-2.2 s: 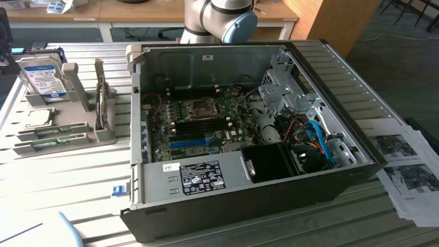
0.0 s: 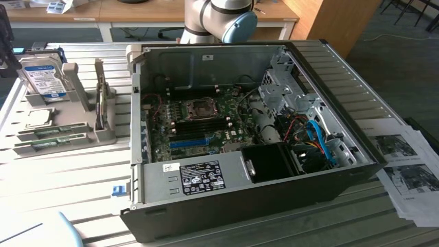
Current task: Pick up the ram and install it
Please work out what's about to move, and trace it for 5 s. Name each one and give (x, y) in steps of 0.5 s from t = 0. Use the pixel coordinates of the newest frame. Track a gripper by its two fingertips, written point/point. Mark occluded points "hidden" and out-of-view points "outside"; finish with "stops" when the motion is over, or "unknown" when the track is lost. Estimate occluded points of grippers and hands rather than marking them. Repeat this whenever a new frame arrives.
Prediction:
black two-finger gripper: (10, 77)/(16, 69) (10, 77)/(16, 69) (10, 77)/(16, 69) (11, 78)/(16, 70) (13, 81)/(18, 73) (14, 83)/(20, 75) (16, 85)/(21, 77) (17, 88)/(23, 79) (19, 90)/(24, 82) (20, 92)/(26, 84) (22, 95)/(27, 86)

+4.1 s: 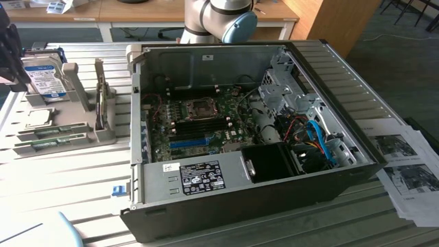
black two-finger gripper: (19, 91)/(25, 82) (21, 93)/(26, 84) (22, 95)/(28, 87) (24, 98)/(29, 89) (27, 102)/(32, 93) (33, 109)/(38, 100) (34, 111)/(39, 102) (34, 111)/(39, 102) (34, 112)/(39, 103) (33, 113)/(38, 104) (33, 115)/(37, 106)

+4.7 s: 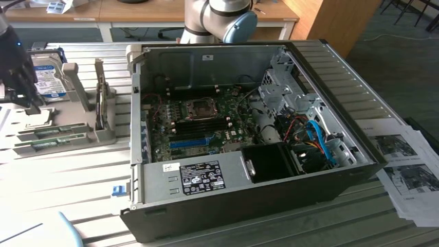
black two-finger gripper: (33, 114)/(38, 105) (32, 116)/(37, 107) (32, 117)/(37, 108) (31, 119)/(36, 110) (30, 121)/(35, 111) (31, 122)/(36, 112) (32, 124)/(37, 114) (33, 125)/(38, 116) (35, 127)/(40, 117) (36, 130)/(41, 120) (38, 131)/(42, 122)

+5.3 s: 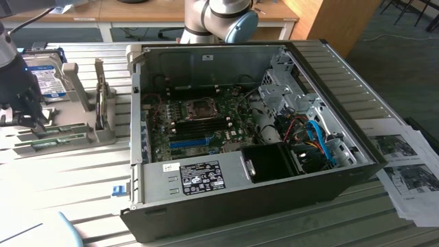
black two-finger gripper: (39, 132)/(43, 123) (40, 135)/(44, 125) (40, 136)/(45, 126) (40, 136)/(45, 127) (40, 138)/(45, 128) (42, 139)/(46, 129) (44, 140)/(48, 130) (46, 141)/(50, 132) (48, 142)/(52, 133) (51, 142)/(54, 133) (53, 142)/(57, 132)

